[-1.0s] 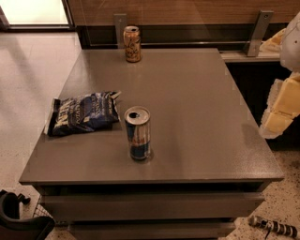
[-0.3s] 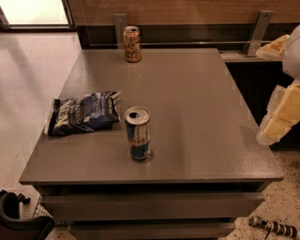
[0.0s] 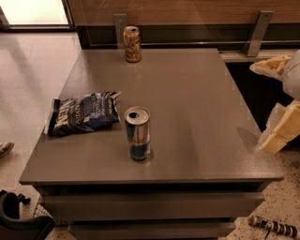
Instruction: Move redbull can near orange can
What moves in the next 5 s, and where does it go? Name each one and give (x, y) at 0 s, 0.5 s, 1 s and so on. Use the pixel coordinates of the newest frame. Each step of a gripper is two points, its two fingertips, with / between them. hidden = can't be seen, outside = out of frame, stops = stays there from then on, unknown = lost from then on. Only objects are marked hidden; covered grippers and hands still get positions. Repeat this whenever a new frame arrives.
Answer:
Red Bull can: (138, 133) (138, 133) (138, 133) (138, 133) (138, 133) (138, 133) (138, 133) (136, 134) (130, 136) (132, 128) (133, 120)
robot gripper with yellow fingers: (251, 67)/(258, 150) (225, 78)/(233, 161) (202, 83)/(210, 165) (193, 82)/(199, 163) (175, 83)/(177, 157) (164, 93)/(163, 154) (153, 103)/(149, 150) (143, 112)/(137, 147) (136, 117)/(131, 143) (138, 109)/(132, 133) (140, 100)/(133, 123)

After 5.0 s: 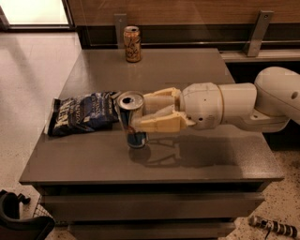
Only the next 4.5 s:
Red Bull can: (133, 120) (139, 80) (139, 55) (141, 37) (150, 27) (161, 34) (162, 44) (161, 50) (160, 50) (159, 48)
robot gripper with yellow fingers: (140, 100)/(133, 123) (145, 61)/(138, 79) (144, 38)/(138, 51) (145, 22)/(138, 33) (153, 14)/(147, 24) (164, 22)/(157, 32) (165, 32)/(159, 41) (165, 40)/(158, 47) (164, 39)/(157, 46) (174, 36)/(154, 54)

